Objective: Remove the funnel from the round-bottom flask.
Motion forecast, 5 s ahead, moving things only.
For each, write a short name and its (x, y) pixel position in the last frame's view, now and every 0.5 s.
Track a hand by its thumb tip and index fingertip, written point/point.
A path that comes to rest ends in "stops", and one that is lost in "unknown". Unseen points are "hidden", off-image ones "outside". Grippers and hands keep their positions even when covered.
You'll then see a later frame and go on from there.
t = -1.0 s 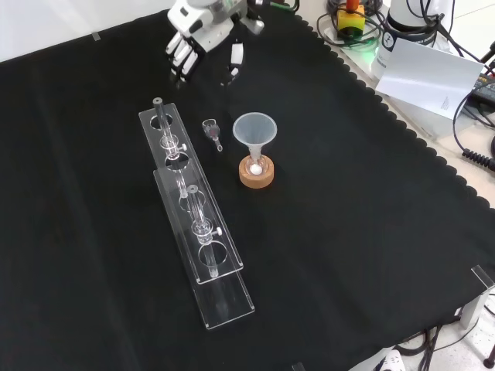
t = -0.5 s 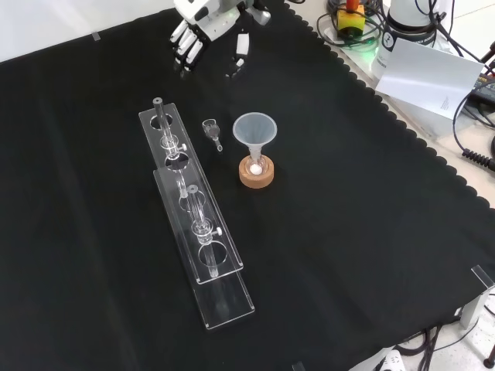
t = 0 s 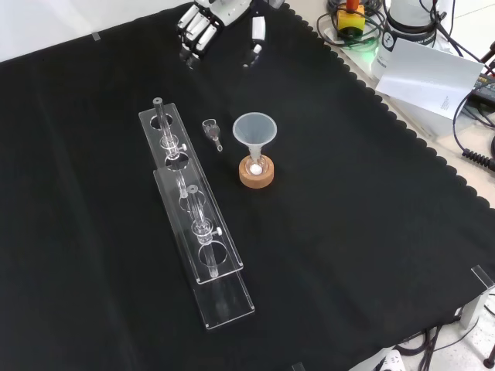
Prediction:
white five-fingered robot hand: (246, 66)/(192, 66) (276, 80)/(216, 88) (285, 91)/(224, 104) (289, 101)/(227, 114) (291, 94)/(224, 104) (282, 100)/(217, 111) (296, 117)/(235, 132) (294, 122)/(232, 139) (292, 128)/(230, 146) (290, 132)/(228, 152) (286, 134)/(228, 154)

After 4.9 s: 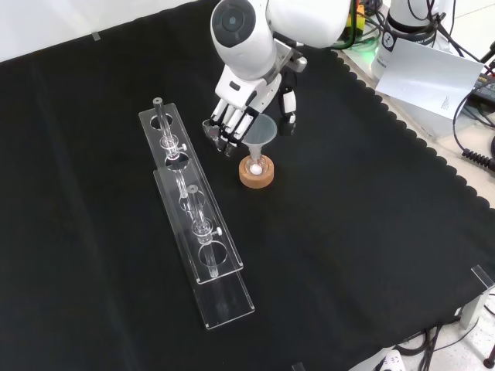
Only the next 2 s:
translucent plastic funnel: (254, 134) (255, 132) (253, 123) (249, 108) (247, 100)
white five-fingered robot hand: (288, 134)/(228, 155) (281, 134)/(229, 151) (275, 126)/(226, 140) (271, 113)/(221, 124) (268, 106)/(217, 114)

